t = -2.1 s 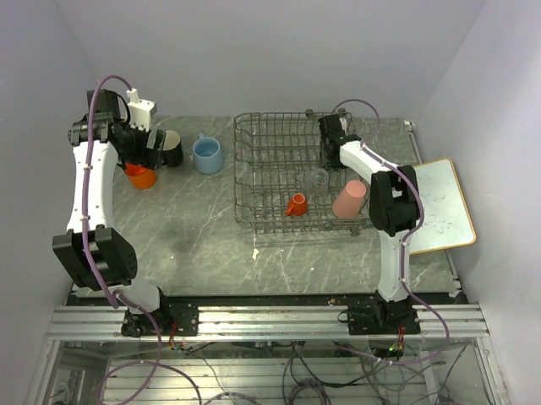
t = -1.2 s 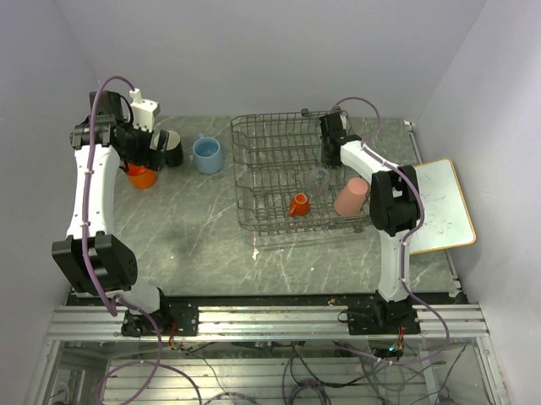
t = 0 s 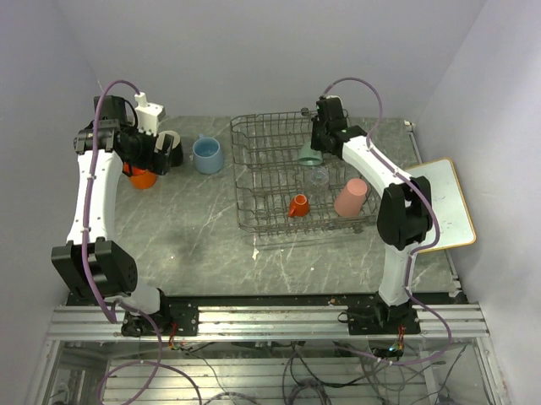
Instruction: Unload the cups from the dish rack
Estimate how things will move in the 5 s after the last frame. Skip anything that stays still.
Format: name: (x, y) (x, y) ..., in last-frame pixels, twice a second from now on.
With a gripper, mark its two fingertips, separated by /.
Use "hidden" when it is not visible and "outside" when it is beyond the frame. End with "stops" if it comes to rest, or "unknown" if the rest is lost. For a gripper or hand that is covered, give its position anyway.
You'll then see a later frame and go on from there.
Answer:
green mug: (311, 153) (280, 142) (268, 161) (260, 174) (261, 179) (263, 180) (258, 173) (245, 158) (217, 168) (204, 177) (203, 186)
robot's left gripper: (144, 159)/(171, 168) (147, 159)/(174, 169) (148, 159)/(174, 169) (148, 159)/(175, 169) (147, 158)/(174, 168) (148, 159)/(174, 169) (153, 175)/(178, 188) (169, 178)/(190, 197) (179, 169)/(196, 196) (180, 166)/(195, 194) (181, 162)/(195, 190)
robot's right gripper: (314, 144)/(316, 144) (285, 132)/(287, 132) (267, 163)/(269, 163) (260, 175)/(270, 174) (262, 188)/(269, 186) (264, 189)/(268, 188) (265, 184)/(266, 183) (252, 168)/(254, 168) (219, 193)/(220, 193) (209, 201)/(209, 202) (211, 206)/(211, 207)

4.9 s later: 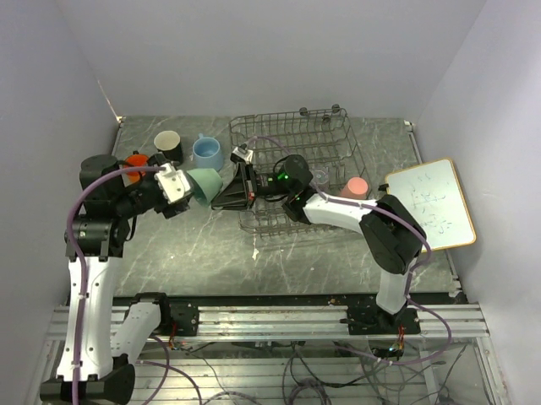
green mug: (204, 186) (200, 193) (195, 201) (178, 186) (177, 191) (179, 185) (177, 185) (172, 184) stops
robot's left gripper: (180, 163)/(194, 192) (190, 163)/(198, 184) (191, 183)/(191, 184) (169, 181)/(169, 182) (166, 191)/(167, 191) (169, 184)/(169, 185) (166, 185)/(169, 186) (153, 164)/(176, 174) (159, 155)/(182, 168) (162, 161)/(184, 175) (162, 163)/(184, 179)
robot's right gripper: (211, 205)/(211, 206) (210, 211)/(210, 213) (210, 207)/(205, 217) (233, 164)/(248, 175) (298, 158)/(327, 165) (324, 174)/(354, 180) (337, 185)/(368, 191) (343, 186)/(374, 193) (344, 189)/(374, 195) (343, 188)/(368, 193) (347, 186)/(367, 191)

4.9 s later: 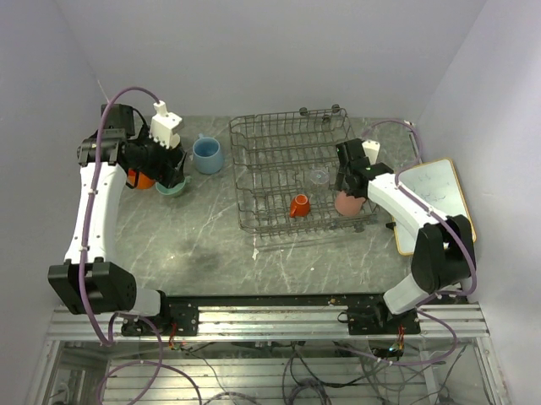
tall pink cup: (351, 197) (352, 178) (310, 154) (251, 170) (234, 173) (226, 175) (209, 176) (197, 184) (203, 182) (212, 184) (212, 183)
robot's left gripper: (162, 163)/(184, 178) (168, 173)/(190, 189) (177, 175)/(196, 194) (184, 164)/(201, 188) (191, 154)/(207, 181) (201, 158)/(208, 172) (198, 166)/(198, 166) (182, 183)/(183, 183) (195, 177)/(195, 177) (200, 176)/(205, 180) (191, 156)/(208, 169)
robot's right gripper: (346, 187)/(366, 191) (351, 167)/(372, 174) (299, 143)/(319, 146) (255, 160)/(263, 167) (253, 161)/(251, 171) (242, 166)/(237, 177) (252, 157)/(254, 174) (302, 160)/(318, 175) (317, 167)/(340, 179) (321, 170)/(346, 181) (314, 179)/(341, 187)

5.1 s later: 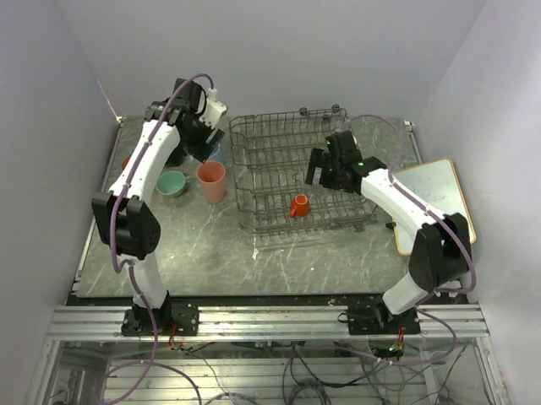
clear glass: (316, 181) (316, 181) (316, 181) (316, 178) (315, 162) (276, 172) (240, 182) (236, 185) (223, 181) (197, 209) (184, 217)
robot's left gripper: (188, 146)/(208, 160) (180, 143)/(205, 161) (177, 154)/(203, 171) (176, 156)/(201, 174) (181, 163)/(205, 184) (196, 166)/(213, 193) (204, 162)/(219, 193) (210, 162)/(219, 182) (212, 170)/(213, 171) (188, 203)/(188, 203) (174, 215)/(175, 216)
robot's right gripper: (308, 180)/(336, 186) (304, 173)/(333, 175) (308, 180)/(333, 180) (310, 178)/(329, 179) (309, 156)/(329, 158) (275, 151)/(290, 155) (241, 172)/(243, 180) (241, 174)/(235, 184) (234, 171)/(229, 187) (271, 165)/(291, 178) (294, 181)/(321, 189)

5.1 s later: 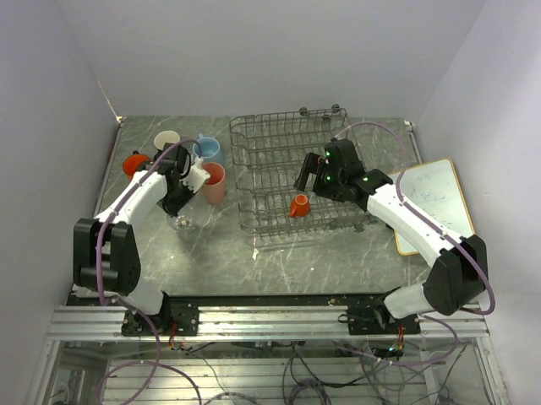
small orange mug: (299, 205) (299, 205) (299, 205) (300, 205) (300, 203) (291, 192) (260, 184) (242, 187) (234, 190) (226, 195) (212, 207)
robot's left gripper: (172, 215)/(173, 215) (178, 212)/(180, 213) (170, 189)/(191, 204) (168, 179)/(191, 196) (169, 181)/(191, 198) (173, 174)/(195, 193) (189, 183)/(207, 202) (203, 181)/(218, 202) (213, 177)/(222, 193) (218, 186)/(221, 190) (206, 202)/(207, 203)
robot's right gripper: (296, 185)/(323, 193) (291, 198)/(320, 202) (287, 198)/(315, 198) (292, 203)/(316, 202) (294, 203)/(310, 202) (288, 185)/(305, 186) (252, 175)/(265, 180) (239, 188)/(241, 197) (234, 183)/(229, 194) (223, 187)/(218, 198) (234, 181)/(234, 200)

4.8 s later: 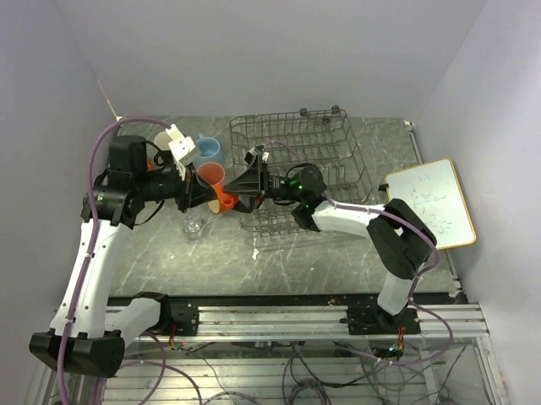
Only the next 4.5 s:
small orange mug: (222, 199) (200, 218) (206, 223) (214, 227) (217, 225) stops
robot's left gripper: (217, 192)/(217, 193) (195, 215)/(195, 216) (203, 219)/(203, 220) (214, 223)/(214, 223) (212, 216)/(218, 228) (209, 182)/(224, 204) (181, 189)/(206, 204) (164, 219)/(191, 224) (158, 219)/(186, 221) (153, 223)/(181, 223)
robot's right gripper: (223, 189)/(218, 201) (254, 171)/(263, 188) (294, 171)/(310, 186) (313, 173)/(330, 187) (319, 175)/(338, 189) (326, 170)/(347, 183) (362, 182)/(391, 193) (386, 197)/(412, 216) (387, 210)/(416, 224) (388, 224)/(416, 239)

